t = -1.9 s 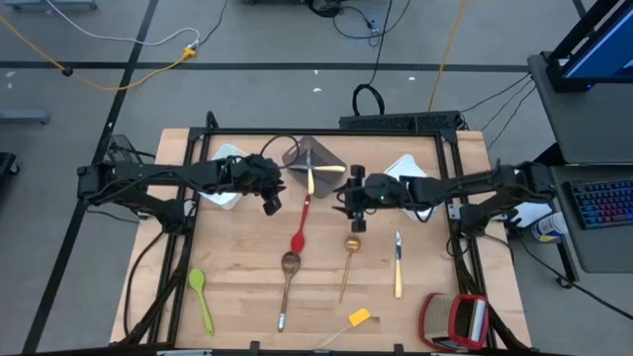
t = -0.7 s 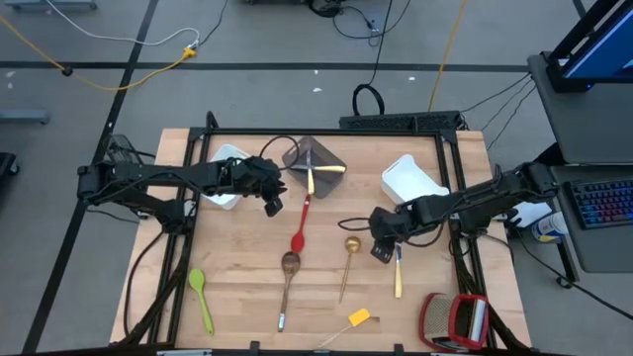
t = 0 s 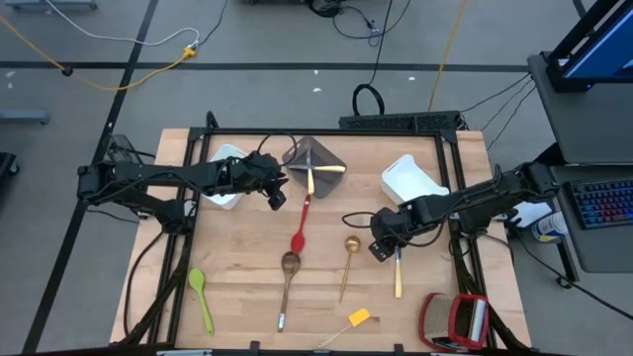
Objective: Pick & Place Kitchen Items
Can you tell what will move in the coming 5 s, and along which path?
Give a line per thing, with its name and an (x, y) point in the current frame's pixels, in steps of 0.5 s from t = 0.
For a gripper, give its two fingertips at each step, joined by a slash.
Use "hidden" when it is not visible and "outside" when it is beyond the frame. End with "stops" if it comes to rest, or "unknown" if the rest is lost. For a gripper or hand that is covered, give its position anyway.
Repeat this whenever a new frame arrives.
cream-handled knife: (398, 265) (398, 265) (398, 265) (398, 265) (398, 265) (386, 261) (367, 254) (362, 250) stops
robot's right gripper: (382, 252)/(391, 246) (389, 257)/(400, 253) (390, 268)/(401, 264) (394, 276)/(405, 274) (390, 284)/(400, 283) (398, 278)/(403, 277) (382, 267)/(385, 266) (375, 251)/(375, 251) (364, 244)/(364, 242) (365, 242)/(365, 241) (367, 255)/(372, 246)

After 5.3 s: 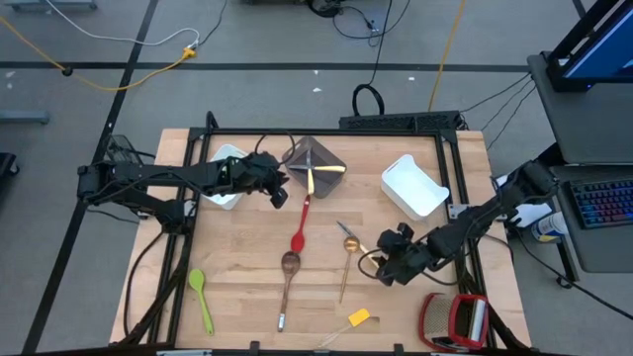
cream-handled knife: (361, 246) (361, 246) (361, 245) (361, 244) (361, 236) (358, 199) (337, 177) (331, 172) (325, 166) (321, 165) (320, 168)
robot's right gripper: (372, 258)/(377, 247) (373, 258)/(377, 246) (372, 263)/(375, 252) (379, 254)/(382, 247) (380, 241)/(382, 238) (375, 207)/(376, 204) (350, 181)/(351, 177) (342, 173)/(343, 169) (337, 172)/(339, 168) (333, 171)/(335, 164) (329, 180)/(331, 170)

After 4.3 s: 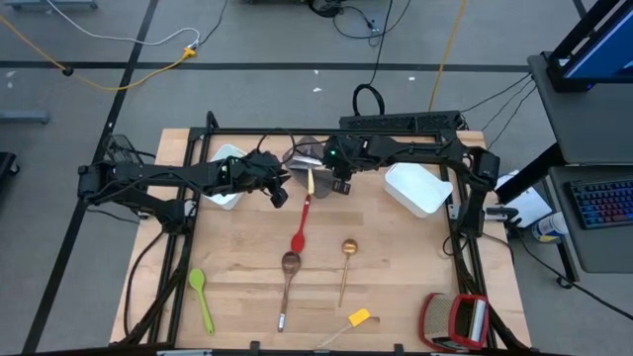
robot's left gripper: (288, 172)/(290, 176) (287, 172)/(290, 176) (287, 172)/(290, 177) (287, 173)/(290, 177) (285, 174)/(288, 178) (283, 175)/(286, 179) (284, 194)/(286, 198) (282, 209)/(284, 214) (281, 209)/(283, 213) (280, 212)/(283, 216) (280, 217)/(282, 221)
robot's right gripper: (335, 171)/(336, 166) (330, 173)/(332, 163) (333, 197)/(334, 187) (356, 222)/(355, 213) (362, 248)/(359, 239) (359, 266)/(357, 259) (350, 272)/(347, 262) (345, 278)/(341, 267) (340, 277)/(336, 265) (336, 280)/(332, 269) (340, 287)/(335, 276)

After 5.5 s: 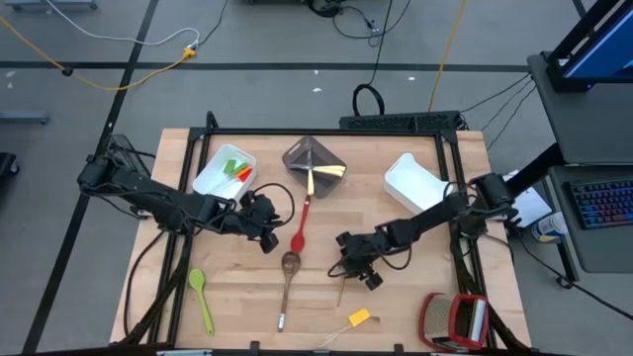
gold metal spoon: (345, 269) (344, 269) (343, 264) (345, 258) hidden hidden (409, 182) (412, 186) (415, 189) stops
robot's right gripper: (345, 278)/(339, 268) (345, 272)/(340, 266) (343, 261)/(342, 260) (346, 251)/(346, 251) (357, 230)/(357, 229) (382, 196)/(382, 196) (401, 177)/(401, 176) (406, 178)/(407, 177) (401, 180)/(405, 175) (380, 191)/(382, 180) (371, 205)/(371, 194)

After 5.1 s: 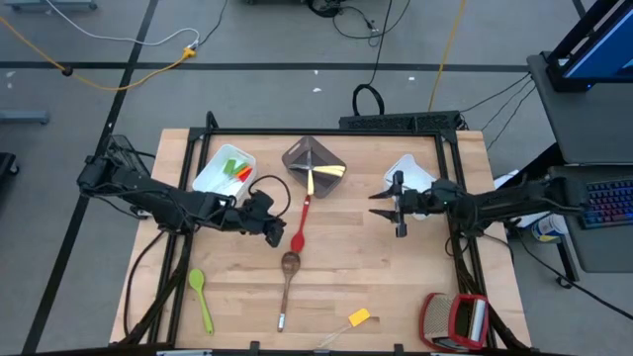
red silicone spoon: (301, 226) (301, 226) (301, 226) (301, 226) (301, 226) (301, 226) (301, 226) (300, 220) (304, 226) (319, 221) (328, 216)
robot's left gripper: (283, 221)/(286, 224) (297, 220)/(299, 224) (296, 219)/(296, 219) (305, 226)/(305, 227) (303, 217)/(304, 219) (302, 213)/(308, 221) (300, 220)/(306, 226) (302, 218)/(302, 219) (308, 225)/(308, 226) (321, 220)/(321, 221) (329, 214)/(329, 215)
robot's right gripper: (369, 208)/(368, 197) (349, 226)/(347, 215) (339, 231)/(336, 220) (341, 238)/(338, 227) (343, 243)/(339, 232) (344, 246)/(339, 232) (344, 245)/(339, 231) (344, 245)/(339, 231) (339, 229)/(337, 214) (339, 227)/(337, 213) (338, 221)/(338, 211)

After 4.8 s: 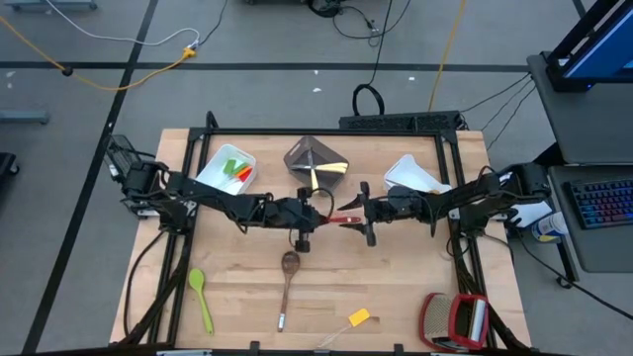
red silicone spoon: (326, 220) (330, 212) (331, 210) (331, 209) (333, 209) (335, 211) (347, 210) (371, 196) (387, 177) (408, 175) (415, 182)
robot's left gripper: (328, 220)/(328, 220) (329, 211)/(329, 212) (328, 209)/(328, 209) (329, 208)/(329, 209) (329, 207)/(329, 209) (329, 205)/(329, 208) (325, 194)/(328, 203) (321, 191)/(324, 201) (320, 189)/(323, 198) (317, 187)/(320, 196) (314, 183)/(317, 191)
robot's right gripper: (339, 224)/(337, 210) (338, 216)/(338, 211) (337, 215)/(337, 205) (337, 211)/(337, 207) (337, 210)/(337, 207) (338, 210)/(339, 207) (355, 210)/(355, 207) (383, 197)/(384, 194) (395, 180)/(396, 177) (412, 174)/(414, 172) (421, 175)/(423, 173)

